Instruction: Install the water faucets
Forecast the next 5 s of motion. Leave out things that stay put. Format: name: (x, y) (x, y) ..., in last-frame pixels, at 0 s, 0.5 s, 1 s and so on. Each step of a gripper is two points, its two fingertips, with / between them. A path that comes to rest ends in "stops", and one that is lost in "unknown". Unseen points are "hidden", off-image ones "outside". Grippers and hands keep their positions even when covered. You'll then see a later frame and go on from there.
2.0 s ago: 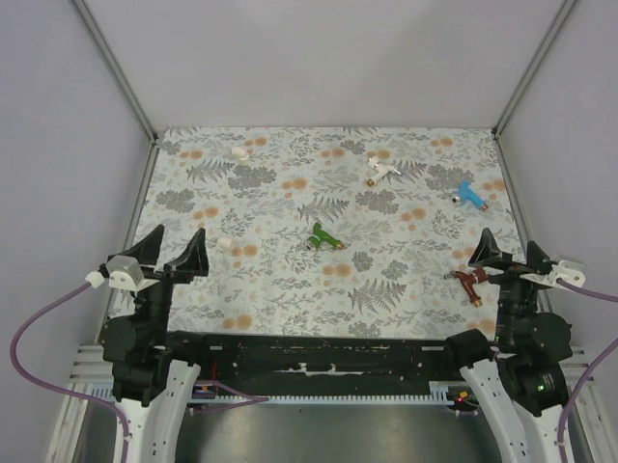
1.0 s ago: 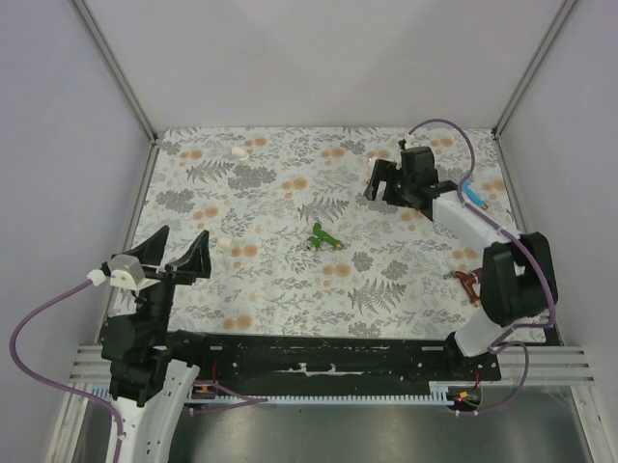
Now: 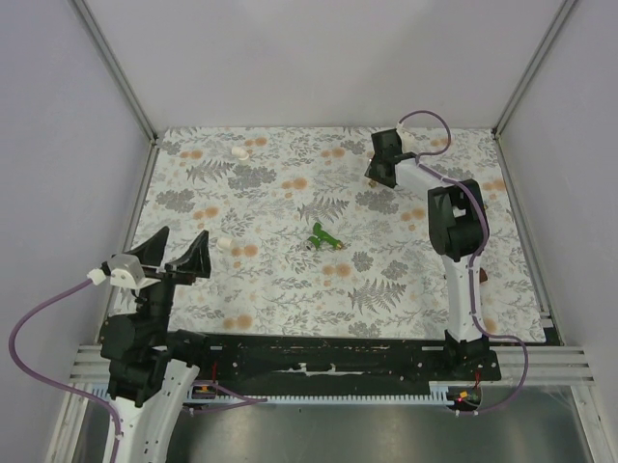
white faucet with chrome knob: (382, 171) (390, 198) (391, 229) (379, 235) (372, 239) (366, 243) (358, 248) (339, 247) (340, 267) (344, 272) (344, 276)
robot's left gripper: (168, 225)/(204, 228) (201, 219)/(231, 221) (281, 249)/(300, 248) (328, 262)/(350, 263) (348, 264)/(368, 265) (359, 263)/(371, 264) (357, 269)/(359, 270) (329, 266)/(330, 267) (324, 285)/(325, 287) (328, 288)/(329, 290) (326, 292)/(326, 294)
robot's right gripper: (376, 175)/(388, 181) (392, 205)/(399, 208) (387, 237)/(393, 239) (374, 242)/(379, 245) (367, 245)/(371, 249) (363, 250)/(367, 253) (358, 242)/(379, 254) (361, 247)/(389, 237) (350, 281)/(362, 252) (345, 293)/(347, 268) (343, 289)/(344, 275)

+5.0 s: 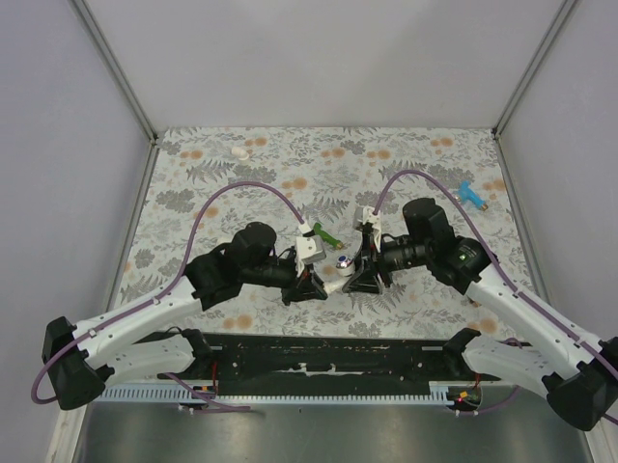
white faucet with chrome knob: (344, 276) (344, 277) (344, 278) (344, 271) (350, 248) (376, 231) (383, 232) (385, 233) (384, 233) (384, 234) (375, 239)
robot's left gripper: (326, 292)/(326, 294) (327, 293)/(327, 295) (327, 294)/(327, 296) (313, 254)/(328, 283) (270, 225)/(300, 238) (220, 243)/(252, 233) (210, 245)/(236, 227) (212, 249)/(233, 235) (213, 253)/(230, 241) (217, 250)/(230, 241) (220, 238)/(231, 231)
robot's right gripper: (343, 289)/(344, 275) (343, 289)/(343, 278) (343, 290)/(343, 280) (344, 281)/(346, 271) (344, 255)/(349, 246) (369, 238)/(377, 232) (376, 241)/(385, 234) (377, 241)/(386, 235) (377, 241)/(386, 235) (376, 242)/(385, 235) (370, 247)/(378, 240)

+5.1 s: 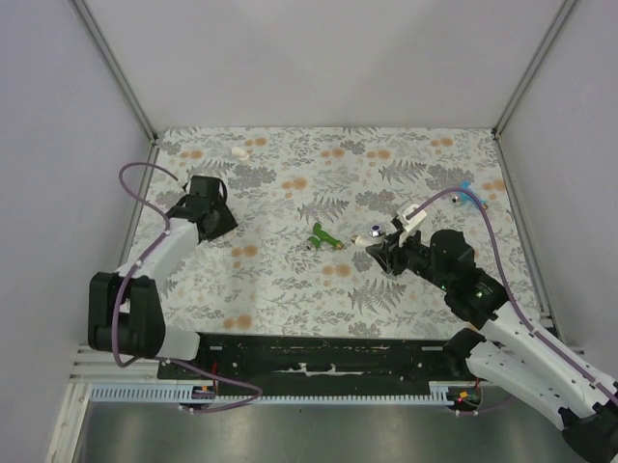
white faucet with chrome knob: (374, 240) (355, 234) (339, 224) (331, 219) (323, 213) (322, 211) (319, 207) (319, 206) (319, 207) (318, 206) (316, 202)
robot's left gripper: (221, 233)/(233, 226) (258, 202)/(267, 200) (282, 199)/(285, 202) (286, 205)/(284, 208) (284, 207)/(283, 203) (284, 204)/(280, 196) (283, 203)/(280, 194) (284, 205)/(281, 195) (285, 205)/(282, 195) (286, 206)/(284, 195) (285, 200)/(281, 190)
robot's right gripper: (367, 248)/(375, 241) (345, 238)/(352, 230) (334, 231)/(338, 218) (329, 223)/(331, 208) (321, 216)/(322, 201) (319, 213)/(320, 198) (316, 208)/(318, 194) (315, 206)/(316, 191) (315, 210)/(316, 195) (314, 209)/(314, 195) (311, 204)/(312, 189)

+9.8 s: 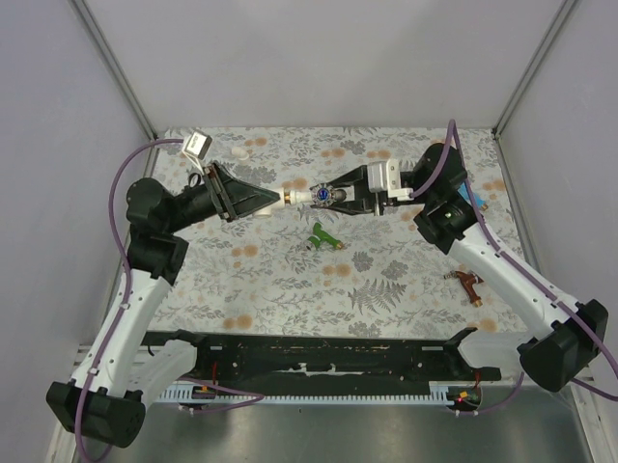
white faucet with chrome knob: (316, 196) (313, 195) (310, 199) (307, 206) (304, 213) (299, 207) (307, 206) (322, 216) (324, 217) (318, 214) (313, 205)
white elbow pipe fitting: (269, 201) (269, 204) (268, 212) (267, 223) (267, 232) (261, 225) (268, 220) (280, 223) (281, 223) (276, 225) (273, 219)
robot's left gripper: (280, 197)/(280, 196) (278, 196)/(278, 201) (276, 199)/(277, 211) (274, 210)/(278, 228) (273, 223)/(279, 240) (264, 215)/(273, 230) (270, 211)/(279, 224) (290, 215)/(294, 229) (290, 216)/(294, 232) (280, 216)/(287, 231) (277, 210)/(285, 224)
robot's right gripper: (311, 204)/(310, 190) (310, 204)/(309, 191) (307, 207)/(307, 197) (304, 215)/(304, 210) (298, 220)/(299, 219) (306, 211)/(311, 208) (336, 228)/(346, 205) (333, 239)/(334, 208) (322, 220)/(321, 216) (318, 218)/(316, 207) (313, 232)/(311, 222)

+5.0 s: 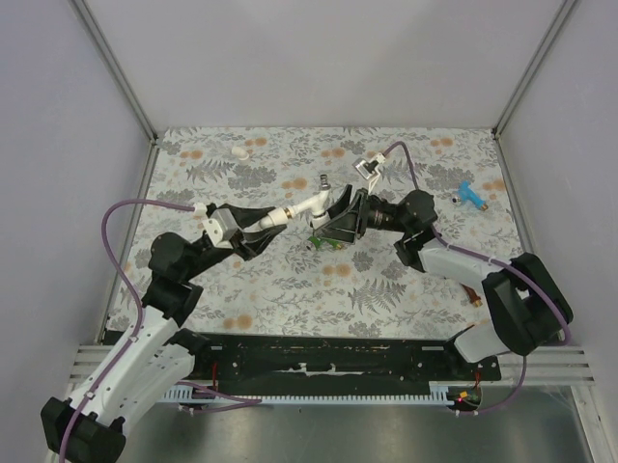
white faucet with chrome knob: (313, 205) (302, 207) (313, 224) (311, 214) (316, 210) (327, 206) (339, 216) (339, 210) (327, 206) (317, 209) (319, 217)
white elbow pipe fitting: (273, 219) (268, 223) (279, 237) (276, 230) (279, 226) (288, 221) (295, 228) (295, 218) (287, 219) (281, 224) (286, 226)
robot's left gripper: (276, 210)/(285, 224) (270, 213)/(279, 226) (285, 231)/(291, 246) (278, 222)/(286, 235) (282, 221)/(290, 235) (294, 214)/(300, 225) (301, 220)/(304, 231) (304, 208)/(307, 222) (291, 212)/(298, 227) (283, 214)/(291, 229) (287, 219)/(295, 233)
robot's right gripper: (313, 233)/(311, 223) (316, 234)/(312, 224) (319, 208)/(319, 198) (356, 195)/(378, 192) (365, 225)/(383, 202) (355, 255)/(358, 212) (345, 242)/(347, 202) (337, 223)/(338, 214) (331, 223)/(333, 217) (331, 219)/(333, 215) (336, 213)/(348, 194)

